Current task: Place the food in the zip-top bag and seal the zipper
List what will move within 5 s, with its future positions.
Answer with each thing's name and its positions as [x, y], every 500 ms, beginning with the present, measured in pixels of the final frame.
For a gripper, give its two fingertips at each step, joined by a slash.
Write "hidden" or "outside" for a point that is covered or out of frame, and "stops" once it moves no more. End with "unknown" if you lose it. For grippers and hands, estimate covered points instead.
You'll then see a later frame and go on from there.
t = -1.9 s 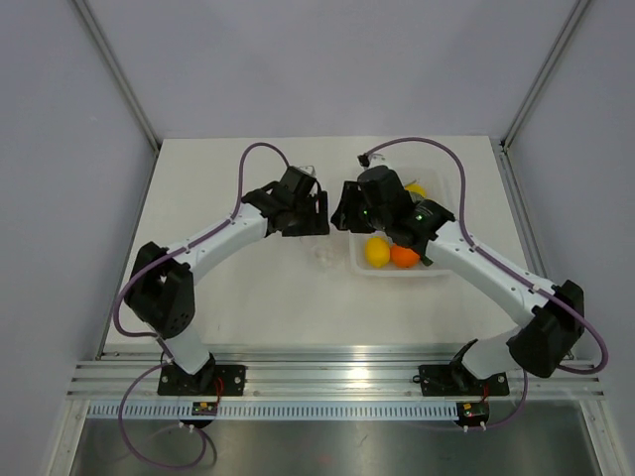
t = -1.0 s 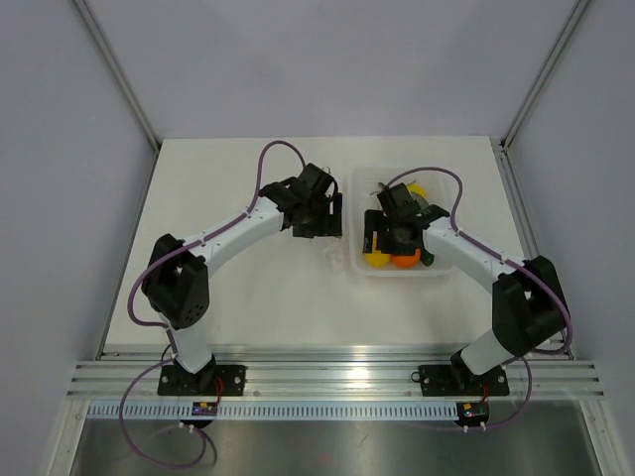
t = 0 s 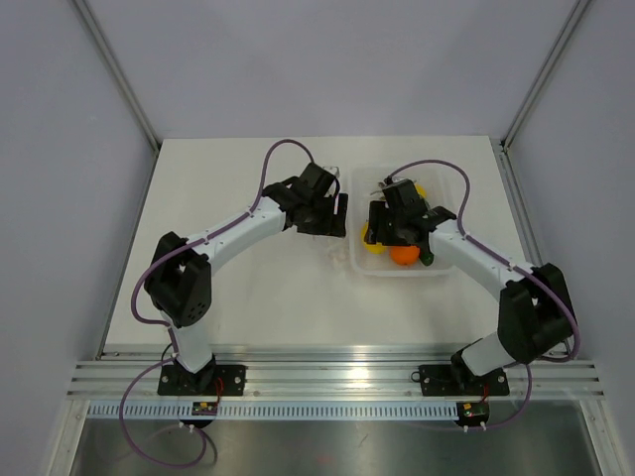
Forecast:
clear zip-top bag: [336, 246] [338, 246] [339, 246] [339, 248] [338, 251] [338, 253] [338, 256] [338, 260] [338, 261] [338, 263] [324, 273]
yellow lemon: [374, 237] [377, 230] [380, 223] [377, 225] [375, 228] [372, 230] [368, 233] [361, 239] [350, 248] [341, 251] [352, 236]
robot's left gripper: [320, 232]/[344, 235] [324, 226]/[348, 235] [328, 228]/[346, 241] [327, 235]/[344, 252] [324, 248]/[336, 268] [331, 249]/[337, 265] [332, 246]/[342, 269] [331, 248]/[340, 273] [331, 245]/[341, 270] [328, 246]/[337, 271] [321, 230]/[335, 254]
robot's right gripper: [368, 239]/[388, 240] [377, 226]/[398, 229] [376, 226]/[396, 229] [374, 227]/[393, 230] [372, 228]/[391, 231] [367, 232]/[386, 234] [366, 236]/[384, 238] [354, 242]/[371, 243] [344, 247]/[360, 248] [333, 252]/[349, 253] [354, 232]/[371, 234]

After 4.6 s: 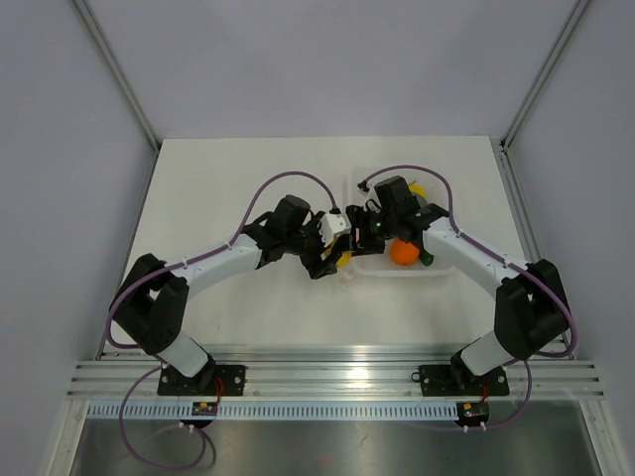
clear zip-top bag: [338, 264] [324, 273] [324, 270] [324, 271] [322, 272] [314, 263] [299, 248] [296, 247] [296, 247] [301, 242] [302, 248]
yellow lemon: [338, 252] [356, 239] [371, 251] hidden hidden [374, 254] stops
robot's left gripper: [328, 246]/[337, 271] [311, 227]/[327, 248] [275, 249]/[300, 252] [231, 242]/[260, 232] [221, 252]/[248, 240] [236, 260]/[262, 250] [269, 260]/[288, 254] [278, 258]/[287, 255] [275, 243]/[275, 243] [292, 244]/[292, 244] [292, 255]/[293, 255]
robot's right gripper: [334, 251]/[350, 253] [367, 226]/[385, 229] [379, 235]/[406, 237] [317, 256]/[339, 246] [302, 280]/[316, 271] [307, 275]/[307, 275] [296, 249]/[296, 249] [294, 254]/[294, 254] [312, 248]/[312, 248] [317, 244]/[317, 244] [316, 248]/[325, 248]

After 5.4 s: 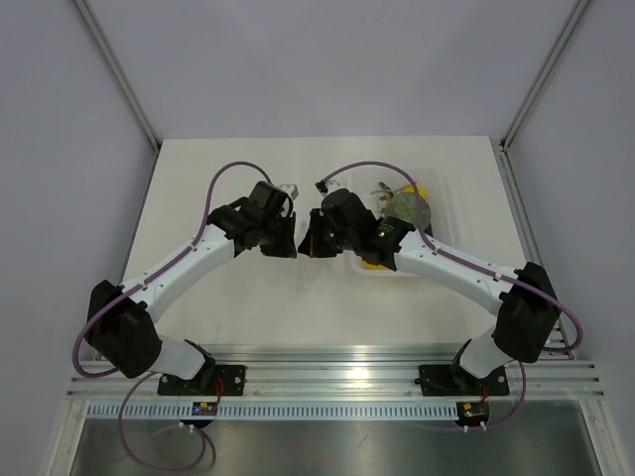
clear zip-top bag: [304, 253] [294, 253] [285, 253] [282, 253] [290, 254] [295, 257] [292, 258] [293, 257] [294, 252] [291, 258] [286, 271]
robot's left gripper: [296, 254]/[296, 254] [301, 251]/[301, 251] [293, 251]/[293, 251] [293, 251]/[293, 251] [295, 255]/[295, 255] [297, 256]/[302, 256] [290, 251]/[298, 251] [284, 248]/[291, 249] [278, 247]/[286, 248] [279, 246]/[281, 246] [279, 246]/[281, 246]
robot's right gripper: [301, 249]/[301, 249] [300, 260]/[300, 260] [289, 257]/[289, 257] [289, 251]/[306, 253] [303, 250]/[324, 252] [301, 251]/[324, 253] [292, 253]/[317, 254] [293, 251]/[321, 253] [290, 237]/[319, 238] [293, 245]/[321, 243] [300, 245]/[314, 244]

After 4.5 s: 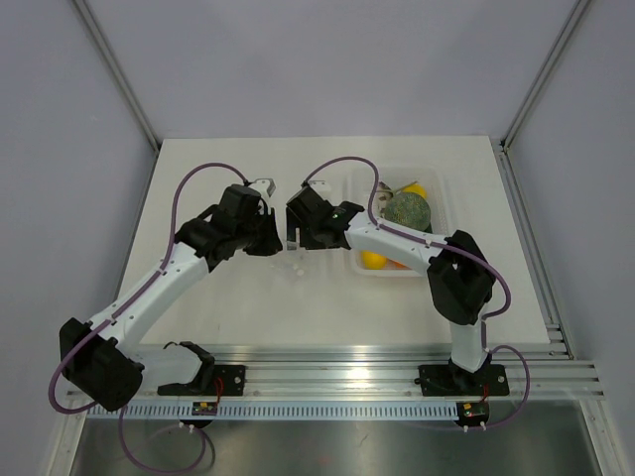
clear zip-top bag: [292, 257] [286, 271] [287, 271] [284, 268] [281, 250] [287, 237] [294, 231] [291, 232] [286, 238] [287, 244] [297, 244]
robot's left gripper: [279, 246]/[281, 246] [279, 246]/[281, 246] [279, 247]/[284, 247] [286, 238]/[303, 236] [288, 241]/[304, 239] [285, 232]/[303, 231] [291, 208]/[315, 211] [274, 227]/[290, 230] [283, 243]/[292, 244] [289, 249]/[289, 249] [280, 248]/[280, 248]
robot's right gripper: [293, 244]/[321, 243] [300, 244]/[313, 244] [311, 235]/[330, 235] [351, 216]/[378, 220] [356, 222]/[384, 225] [356, 225]/[384, 228] [367, 228]/[396, 232] [372, 228]/[403, 232] [372, 229]/[402, 234] [347, 231]/[374, 231] [322, 233]/[347, 233]

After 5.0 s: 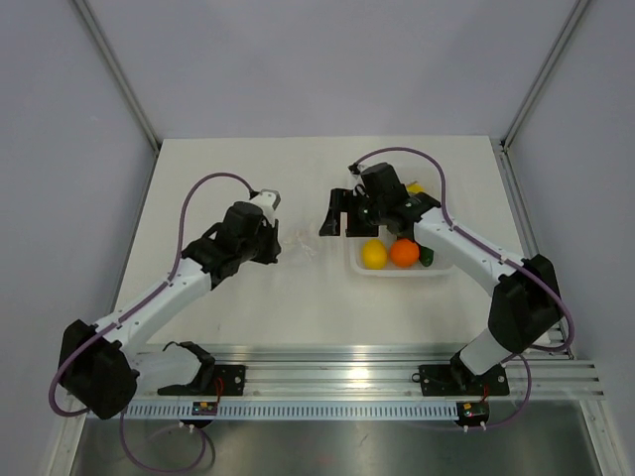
clear zip-top bag: [298, 244] [293, 227] [292, 226] [292, 226] [297, 224] [312, 221] [316, 229] [319, 230] [321, 231] stops
robot's left gripper: [280, 248]/[280, 248] [268, 234]/[268, 234] [267, 234]/[267, 234] [267, 234]/[267, 234] [252, 228]/[279, 237] [261, 222]/[289, 230] [289, 225]/[309, 229] [301, 223]/[315, 226] [303, 220]/[312, 222] [305, 222]/[314, 224] [306, 223]/[306, 223]
robot's right gripper: [322, 233]/[346, 233] [326, 214]/[347, 223] [311, 221]/[326, 232] [308, 234]/[311, 238] [313, 234]/[313, 234] [326, 228]/[326, 228] [331, 232]/[331, 232] [330, 232]/[330, 232] [329, 233]/[329, 233] [330, 231]/[330, 231] [320, 230]/[341, 230]

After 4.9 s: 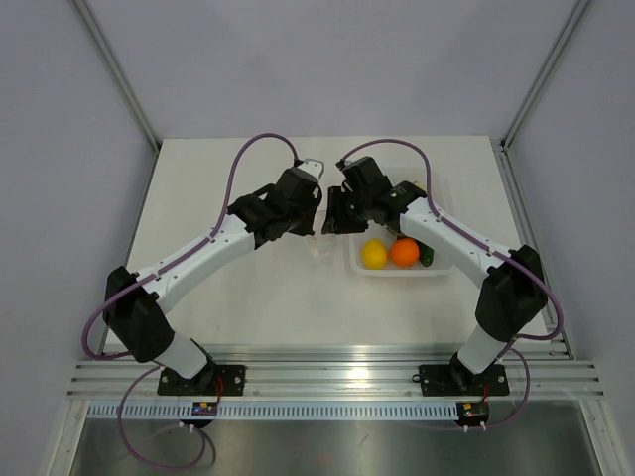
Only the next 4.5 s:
yellow lemon: [374, 254] [374, 254] [374, 254] [375, 254] [378, 254] [379, 254] [377, 251] [375, 230] [363, 225] [348, 226]
robot's left gripper: [308, 223]/[308, 223] [290, 224]/[290, 224] [294, 222]/[294, 222] [294, 224]/[295, 224] [295, 223]/[295, 223] [295, 224]/[295, 224] [296, 224]/[296, 224] [305, 225]/[305, 226] [316, 228]/[316, 228] [322, 225]/[322, 225]
robot's right gripper: [323, 231]/[336, 231] [342, 203]/[369, 204] [352, 238]/[381, 238] [354, 237]/[378, 238] [371, 241]/[394, 242] [370, 254]/[397, 254] [370, 254]/[389, 255] [375, 230]/[395, 231] [349, 227]/[365, 228] [337, 227]/[351, 229]

